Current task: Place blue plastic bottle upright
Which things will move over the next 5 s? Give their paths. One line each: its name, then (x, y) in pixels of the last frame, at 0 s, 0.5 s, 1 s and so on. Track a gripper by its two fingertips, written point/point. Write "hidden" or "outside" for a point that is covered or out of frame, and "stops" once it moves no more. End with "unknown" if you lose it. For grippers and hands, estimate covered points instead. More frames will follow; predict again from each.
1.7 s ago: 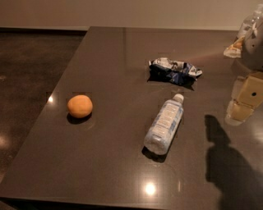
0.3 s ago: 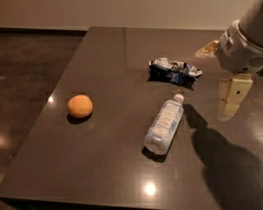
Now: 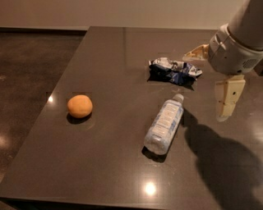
clear plastic bottle with blue label: (164, 125) (164, 125) (164, 125) (164, 125) (164, 125) (162, 122) (161, 113) (163, 103) (165, 93) (167, 84) (169, 81)
robot gripper: (184, 58)/(220, 120) (163, 68)/(211, 123) (150, 79)/(203, 127) (143, 90)/(195, 130) (145, 101)/(184, 132) (150, 104)/(178, 127) (156, 98)/(176, 117) (160, 90)/(179, 108) (162, 80)/(181, 98) (162, 70)/(183, 88) (162, 65)/(184, 83)

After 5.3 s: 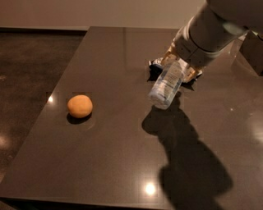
clear plastic bottle with blue label: (170, 80) (171, 80) (170, 80) (168, 79) (163, 76) (160, 73) (157, 69) (156, 66) (155, 66) (156, 67) (159, 69)
robot gripper: (162, 64)/(185, 82) (162, 65)/(185, 81) (159, 68)/(183, 80) (155, 70)/(178, 78) (151, 69)/(170, 72) (148, 67)/(165, 66) (144, 65)/(160, 60) (143, 65)/(159, 58) (142, 66)/(159, 58) (143, 67)/(160, 59) (147, 69)/(165, 62)

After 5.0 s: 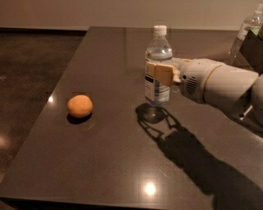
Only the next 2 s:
clear plastic bottle with blue label: (159, 69) (161, 75) (162, 80) (163, 83) (164, 86)
robot gripper: (147, 69)/(165, 62) (150, 79)/(170, 68) (152, 84)/(172, 72) (153, 87)/(173, 75) (155, 90)/(175, 78)

